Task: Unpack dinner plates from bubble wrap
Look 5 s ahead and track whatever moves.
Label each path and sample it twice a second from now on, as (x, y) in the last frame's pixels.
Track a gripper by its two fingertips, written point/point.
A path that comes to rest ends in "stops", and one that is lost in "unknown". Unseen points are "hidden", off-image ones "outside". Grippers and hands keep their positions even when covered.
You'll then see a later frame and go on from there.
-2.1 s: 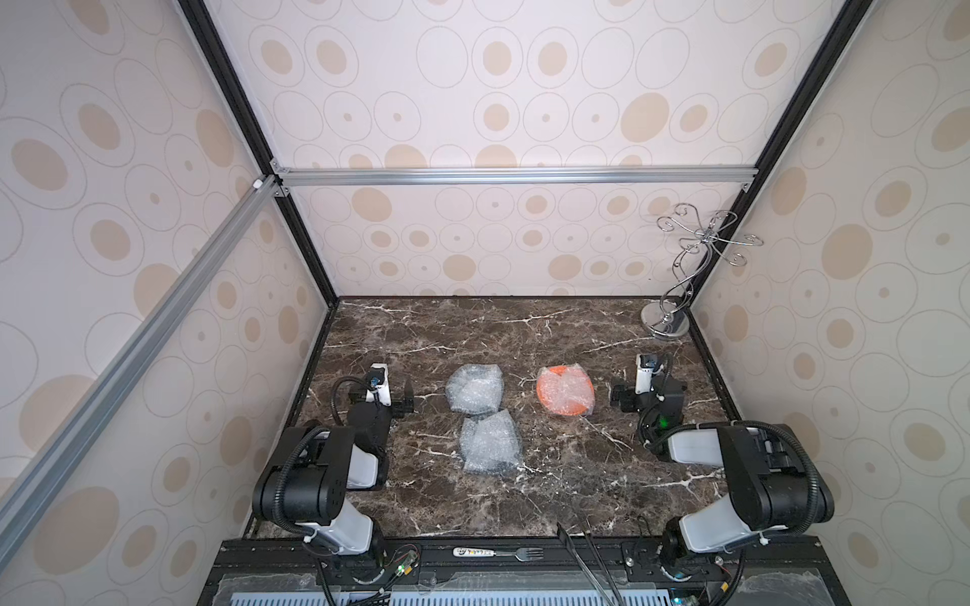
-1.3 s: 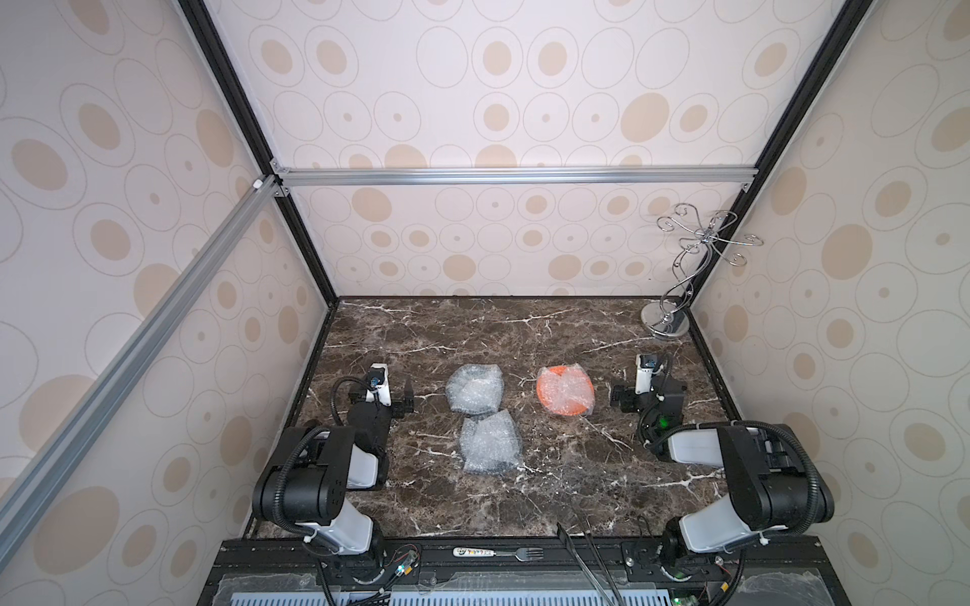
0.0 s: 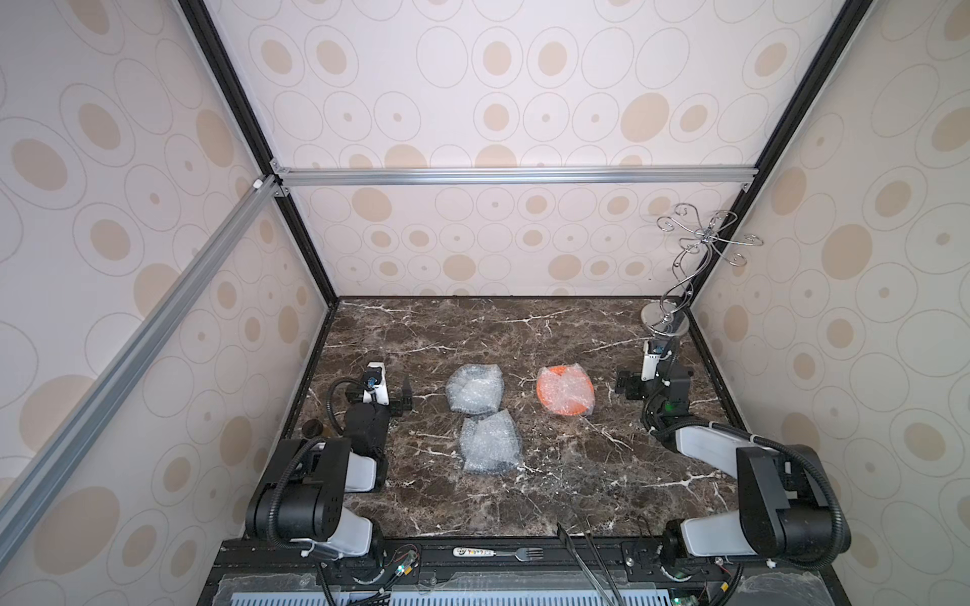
robot's left gripper: (365, 374)/(405, 374) (353, 347)/(394, 342) (358, 345)/(398, 336) (365, 351)/(403, 342) (405, 351)/(438, 344) (499, 370)/(528, 371) (523, 375)/(547, 374) (524, 392)/(543, 389) (530, 397)/(545, 395) stops
robot's right gripper: (622, 366)/(660, 367) (623, 360)/(662, 361) (616, 360)/(653, 363) (610, 363)/(644, 365) (597, 371)/(626, 374) (582, 386)/(608, 387) (575, 386)/(600, 388) (572, 382)/(594, 383) (566, 386)/(587, 386) stops

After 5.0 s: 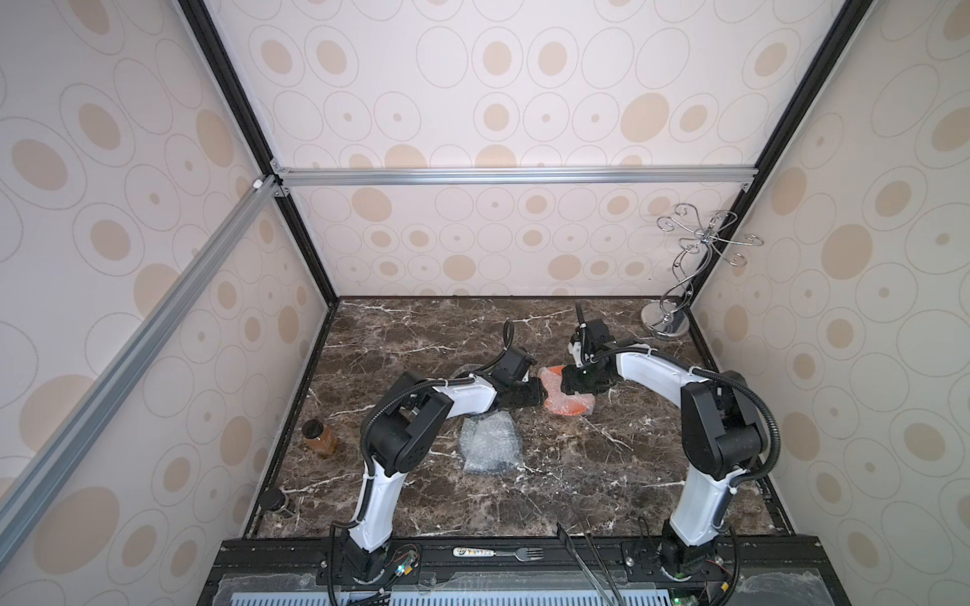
robot's right gripper: (562, 387)/(580, 386) (563, 388)/(577, 387) (569, 386)/(569, 386) (567, 382)/(567, 382) (574, 377)/(574, 377) (594, 378)/(594, 378) (606, 375)/(618, 377) (555, 380)/(568, 379) (548, 390)/(560, 390) (573, 391)/(584, 393) (585, 390)/(596, 393)

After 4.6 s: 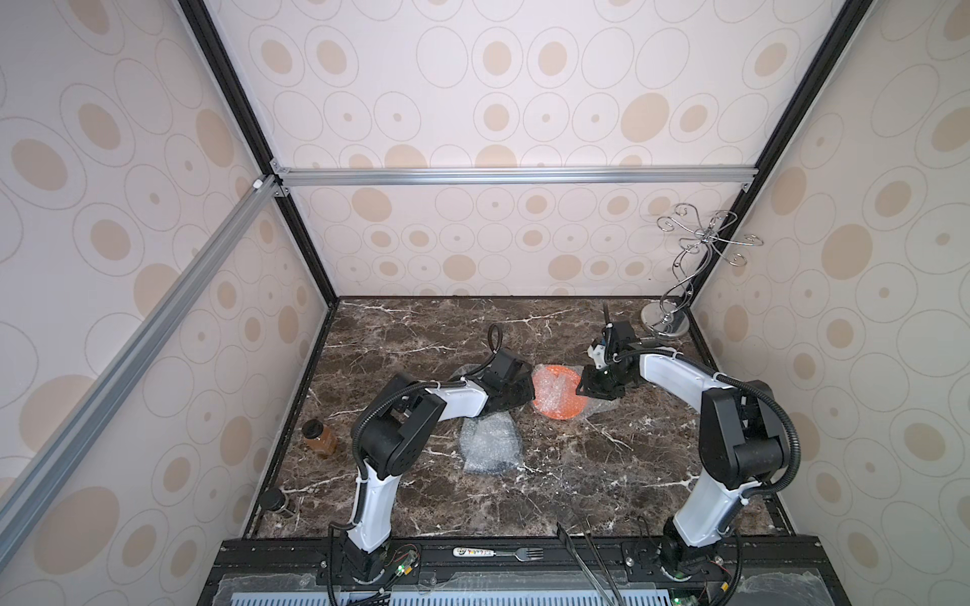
robot's left gripper: (531, 392)/(532, 391) (529, 390)/(536, 388) (529, 384)/(545, 380) (538, 373)/(563, 375) (543, 379)/(567, 384) (553, 385)/(568, 389) (555, 383)/(571, 387) (562, 383)/(567, 384) (567, 378)/(568, 378) (564, 362)/(565, 362) (556, 377)/(557, 377)
robot's right gripper: (576, 390)/(588, 393) (587, 389)/(598, 392) (588, 388)/(599, 391) (585, 375)/(596, 377) (585, 375)/(596, 378) (588, 373)/(599, 376) (592, 373)/(604, 375) (597, 385)/(609, 388) (597, 387)/(610, 390) (599, 378)/(612, 381) (598, 370)/(611, 373)

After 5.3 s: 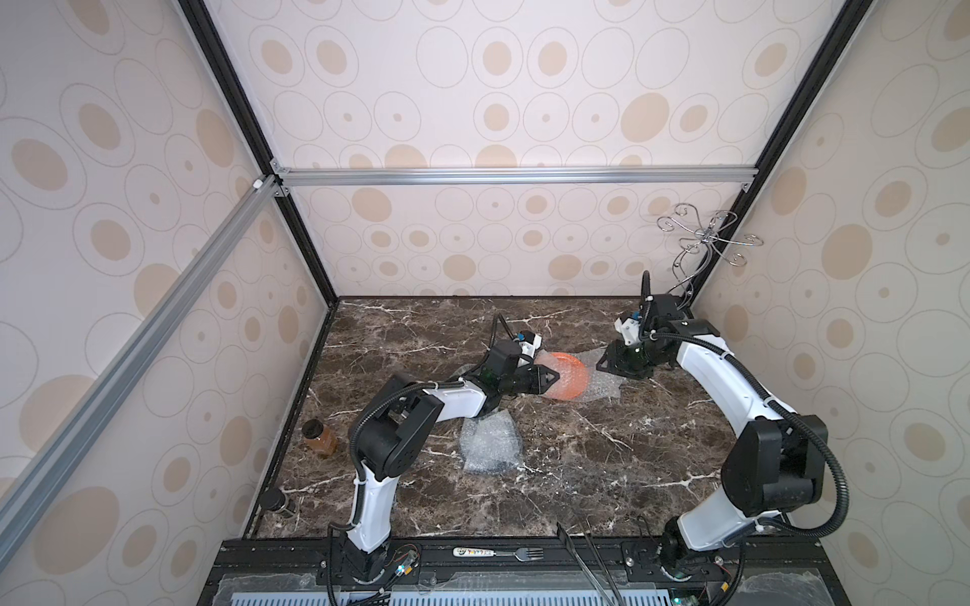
robot's left gripper: (554, 376)/(559, 377) (552, 388)/(566, 389) (541, 392)/(562, 394) (529, 387)/(553, 388) (530, 386)/(555, 387) (528, 382)/(558, 384) (529, 376)/(561, 377) (529, 361)/(564, 364) stops
robot's right gripper: (597, 366)/(610, 369) (586, 352)/(599, 354) (559, 392)/(571, 393) (562, 427)/(574, 428) (561, 424)/(574, 426) (563, 412)/(576, 413) (578, 393)/(594, 397) (575, 379)/(603, 386) (590, 375)/(619, 389) (590, 386)/(619, 399) (591, 384)/(619, 398)

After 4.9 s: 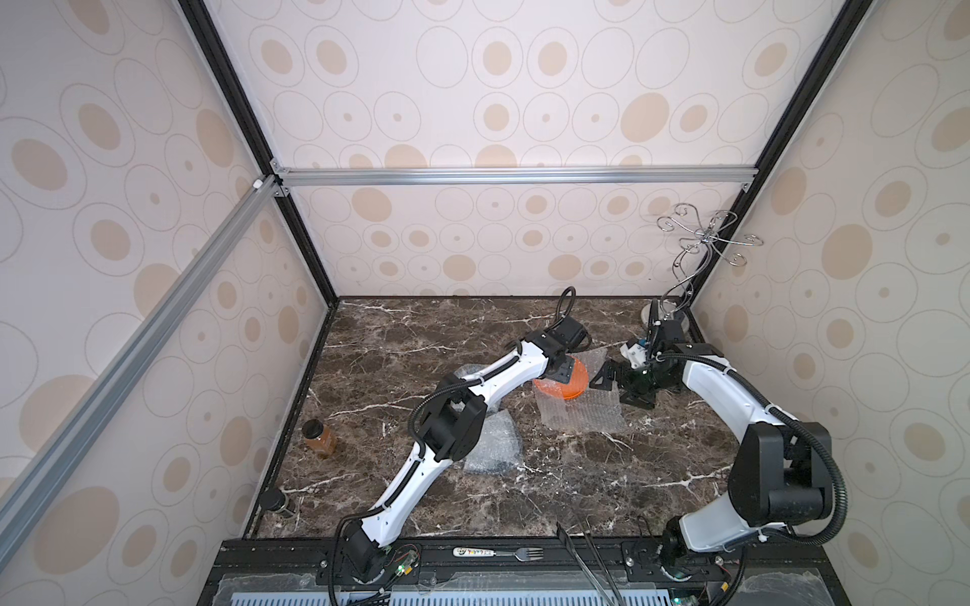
robot's left gripper: (534, 364)/(561, 372) (538, 370)/(556, 375) (542, 370)/(548, 372) (543, 361)/(549, 362) (520, 371)/(526, 372) (506, 365)/(527, 367) (543, 353)/(572, 357) (550, 374)/(578, 378) (524, 382)/(552, 385) stops
robot's right gripper: (591, 384)/(620, 398) (590, 388)/(618, 401) (591, 389)/(617, 402) (589, 381)/(605, 391) (579, 372)/(596, 382) (576, 374)/(596, 386) (585, 379)/(605, 394) stops

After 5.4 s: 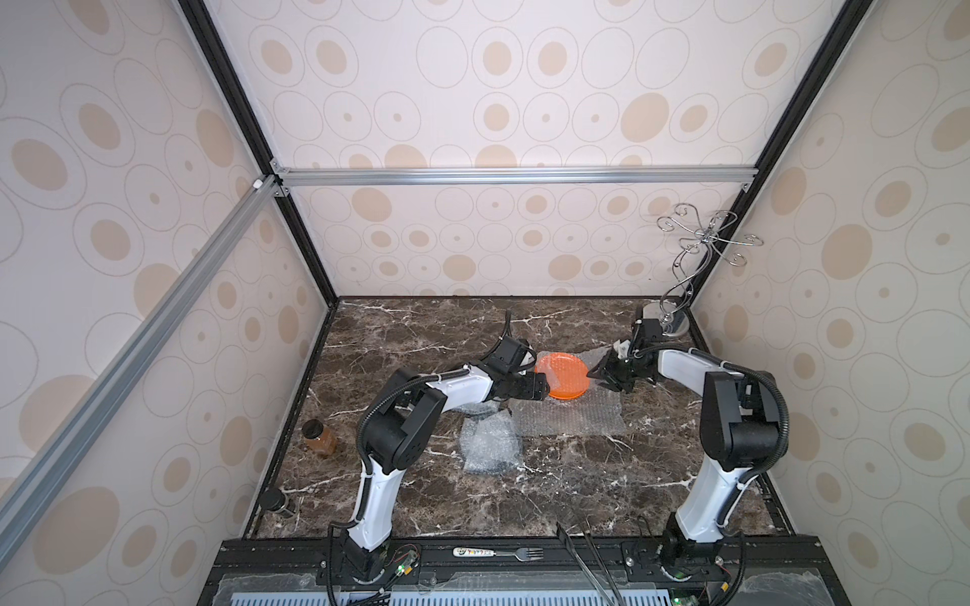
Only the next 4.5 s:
clear bubble wrap sheet: (570, 394) (570, 392) (570, 390) (576, 381) (577, 378) (577, 376) stops
robot's left gripper: (522, 388)/(549, 389) (522, 388)/(549, 389) (522, 386)/(549, 387) (522, 385)/(549, 386) (521, 387)/(548, 388) (533, 365)/(561, 367) (551, 353)/(577, 356) (569, 342)/(594, 347) (559, 326)/(583, 329) (545, 332)/(569, 333)
robot's right gripper: (590, 373)/(596, 379) (593, 359)/(593, 359) (590, 332)/(590, 332) (593, 317)/(593, 318) (590, 310)/(599, 319) (589, 297)/(599, 305) (593, 299)/(604, 309) (593, 342)/(605, 351) (591, 362)/(604, 371) (591, 379)/(604, 388)

